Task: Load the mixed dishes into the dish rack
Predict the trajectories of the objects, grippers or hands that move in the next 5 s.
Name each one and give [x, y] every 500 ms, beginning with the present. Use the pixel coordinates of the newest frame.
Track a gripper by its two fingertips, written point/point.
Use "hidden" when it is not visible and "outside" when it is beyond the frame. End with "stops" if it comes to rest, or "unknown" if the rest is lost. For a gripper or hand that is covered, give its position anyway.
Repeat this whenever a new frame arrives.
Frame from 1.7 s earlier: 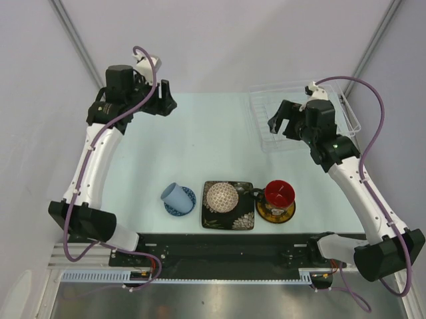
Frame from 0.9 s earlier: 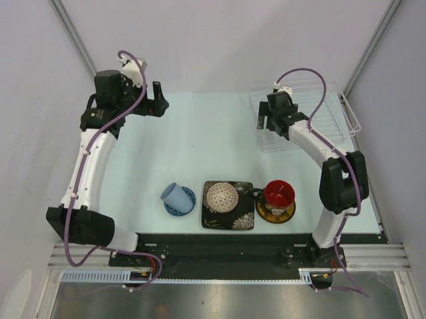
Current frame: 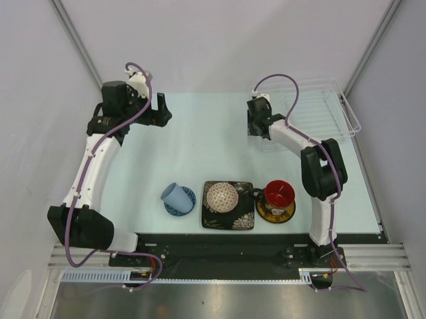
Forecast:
clear wire dish rack: [304, 114] [275, 120] [255, 124] [255, 125] [255, 125] [255, 125] [251, 126] [243, 129] stops
robot's left gripper: [149, 110]/[171, 115] [149, 113]/[171, 117] [149, 115]/[171, 120] [175, 115]/[193, 119] [193, 111]/[211, 117] [193, 121]/[210, 127] [191, 129]/[208, 136] [182, 139]/[199, 148] [182, 139]/[199, 147] [179, 143]/[197, 152] [172, 131]/[192, 138]
robot's right gripper: [253, 131]/[262, 131] [219, 137]/[225, 135] [194, 139]/[211, 133] [288, 101]/[308, 106] [294, 122]/[312, 127] [300, 126]/[317, 132] [288, 133]/[304, 136] [280, 145]/[295, 148] [280, 138]/[300, 142] [263, 134]/[284, 135] [229, 169]/[246, 164]

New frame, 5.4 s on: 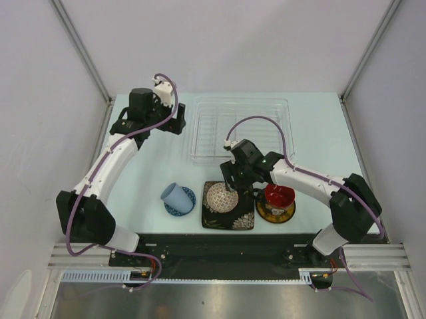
brown patterned bowl: [222, 197] [222, 197] [221, 191] [227, 168] [224, 161] [224, 159] [219, 149] [208, 127] [200, 111] hidden hidden
robot's left gripper: [163, 115]/[184, 123] [162, 116]/[183, 123] [161, 115]/[182, 122] [178, 108]/[196, 116] [202, 143]/[214, 153] [204, 151]/[218, 162] [213, 148]/[213, 149] [200, 117]/[201, 117] [186, 102]/[186, 102] [194, 104]/[195, 104] [199, 100]/[199, 101]
robot's right gripper: [227, 189]/[241, 183] [226, 194]/[234, 190] [230, 192]/[231, 192] [235, 165]/[235, 165] [231, 158]/[231, 158] [231, 157]/[232, 157] [230, 151]/[231, 151] [221, 137]/[236, 136] [248, 138]/[264, 139] [259, 145]/[274, 147] [260, 148]/[275, 149]

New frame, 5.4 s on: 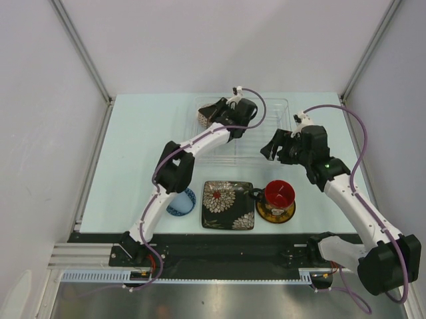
brown patterned bowl: [207, 116] [207, 118] [207, 125] stops
robot's left gripper: [200, 110]/[200, 110] [200, 115]/[201, 115] [201, 119]/[204, 120] [205, 116]/[211, 119] [201, 103]/[210, 108] [117, 116]/[132, 116] [118, 147]/[131, 147] [120, 146]/[134, 145] stops
robot's right gripper: [262, 150]/[277, 153] [262, 151]/[277, 153] [261, 151]/[278, 154] [260, 151]/[279, 154] [259, 152]/[278, 154] [210, 170]/[230, 162] [167, 178]/[184, 163] [175, 187]/[192, 171] [170, 187]/[187, 171] [182, 195]/[197, 180] [190, 191]/[197, 183]

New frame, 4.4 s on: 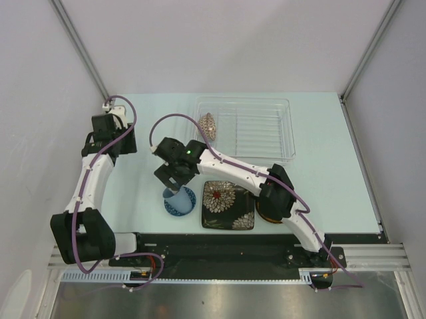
light blue cup: [178, 199] [179, 198] [178, 197] [178, 197] [179, 198] [182, 193] [207, 152] [206, 140] [200, 130] [195, 123] [193, 122]
robot's left gripper: [121, 146]/[135, 145] [121, 147]/[136, 145] [121, 145]/[136, 144] [123, 145]/[138, 144] [121, 143]/[137, 142] [122, 137]/[141, 136] [141, 106]/[161, 106] [187, 121]/[188, 120] [194, 128]/[192, 129] stops
robot's right gripper: [176, 191]/[191, 176] [189, 192]/[199, 182] [188, 190]/[194, 184] [186, 189]/[188, 187] [186, 191]/[187, 190] [188, 186]/[188, 186] [224, 140]/[224, 140] [218, 140]/[218, 140] [210, 129]/[210, 129] [203, 124]/[203, 124] [199, 124]/[200, 125]

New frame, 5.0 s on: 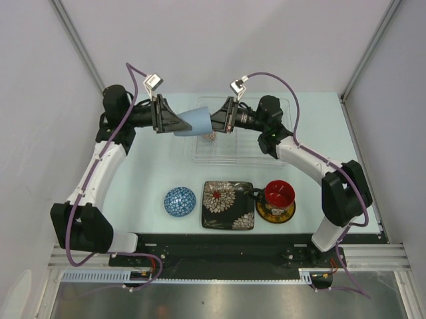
clear wire dish rack: [242, 131] [242, 131] [242, 131] [242, 131] [242, 131] [242, 131] [242, 131] [242, 131] [242, 131] [242, 131] [225, 133]
brown patterned bowl: [207, 126] [207, 126] [207, 126] [207, 126] [207, 126] [207, 126] hidden hidden hidden hidden [188, 128]
light blue cup: [193, 122] [199, 89] hidden hidden hidden hidden [246, 133] [246, 133] [246, 133] [246, 133] [242, 132]
robot's left gripper: [193, 127]/[192, 127] [192, 95]/[203, 95] [236, 116]/[247, 127] [250, 123]/[257, 137] [242, 124]/[249, 138] [241, 124]/[248, 138] [237, 127]/[244, 141] [236, 126]/[243, 139] stops
robot's right gripper: [199, 124]/[200, 125] [245, 119]/[255, 122] [282, 139]/[296, 142] [292, 151]/[306, 156] [292, 144]/[305, 152] [286, 124]/[298, 130] [281, 106]/[294, 111] [258, 118]/[268, 120] [290, 104]/[306, 110] [282, 113]/[294, 118] [269, 122]/[271, 123]

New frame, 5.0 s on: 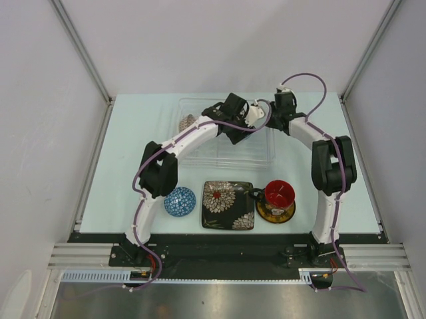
clear wire dish rack: [224, 133] [212, 135] stops
brown patterned bowl: [188, 128] [177, 129] [174, 130] [174, 130] [174, 130] [174, 130] [174, 130] hidden hidden [174, 130] [174, 130]
light blue cup: [242, 132] [233, 129] hidden hidden hidden hidden [240, 126] stops
robot's left gripper: [233, 126]/[240, 139] [223, 126]/[231, 139] [226, 112]/[231, 127] [235, 128]/[234, 143] [234, 126]/[233, 142] [236, 119]/[237, 139] [235, 113]/[238, 133] [232, 109]/[237, 130] [166, 101]/[184, 120] [154, 177]/[167, 193] [160, 191]/[171, 203]
robot's right gripper: [267, 123]/[269, 123] [246, 130]/[261, 132] [265, 116]/[282, 123] [277, 121]/[293, 130] [275, 125]/[292, 134] [273, 126]/[290, 134] [271, 125]/[289, 133] [269, 125]/[287, 133] [258, 134]/[278, 138] [246, 143]/[266, 144] [253, 145]/[273, 147]

